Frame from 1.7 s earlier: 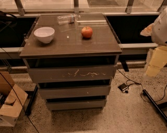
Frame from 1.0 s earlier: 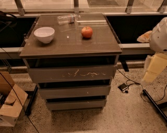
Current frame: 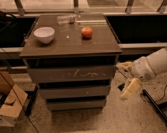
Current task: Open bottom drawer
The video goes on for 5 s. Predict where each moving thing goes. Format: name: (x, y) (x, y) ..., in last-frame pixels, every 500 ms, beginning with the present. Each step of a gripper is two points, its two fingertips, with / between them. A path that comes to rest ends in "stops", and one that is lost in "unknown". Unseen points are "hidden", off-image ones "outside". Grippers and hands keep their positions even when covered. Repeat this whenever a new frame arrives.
white robot gripper with yellow fingers: (117, 66)/(121, 99) (116, 67)/(120, 99) (113, 70)/(117, 99) (110, 72)/(113, 100) (106, 75)/(110, 101) (105, 77)/(107, 101) (104, 79)/(104, 102) (103, 83)/(103, 105) (103, 89)/(102, 109) (102, 93)/(100, 111) (101, 94)/(99, 111)

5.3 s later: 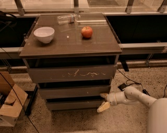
white robot gripper with yellow fingers: (100, 95)/(98, 111) (99, 96)/(97, 113) (97, 98)/(97, 114) (96, 98)/(94, 113) (94, 99)/(92, 113) (92, 100)/(89, 112) (90, 102)/(88, 110) (86, 105)/(86, 107) (89, 102)/(87, 110) (91, 99)/(87, 113) (91, 98)/(87, 113)

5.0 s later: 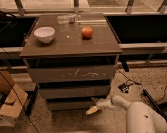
grey drawer: (76, 104) (76, 104) (76, 105) (76, 106) (77, 109) (77, 109) (76, 107) (76, 107) (76, 108) (76, 109) (76, 111)
white robot gripper with yellow fingers: (91, 98)/(87, 113) (91, 97)/(85, 112) (90, 99)/(85, 110) (89, 102)/(87, 108) (89, 108)/(88, 111) (89, 108)/(88, 113) (90, 103)/(87, 114) (93, 102)/(88, 117) (93, 103)/(88, 118) (93, 106)/(90, 116) (92, 111)/(91, 118)

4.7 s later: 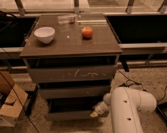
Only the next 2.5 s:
grey drawer: (76, 110) (76, 112) (76, 113) (76, 113) (76, 113) (76, 115)
white robot gripper with yellow fingers: (92, 108)/(90, 115) (92, 113)/(91, 120) (92, 115)/(91, 122) (92, 115)/(91, 122) (94, 115)/(92, 129) (96, 117)/(94, 132)

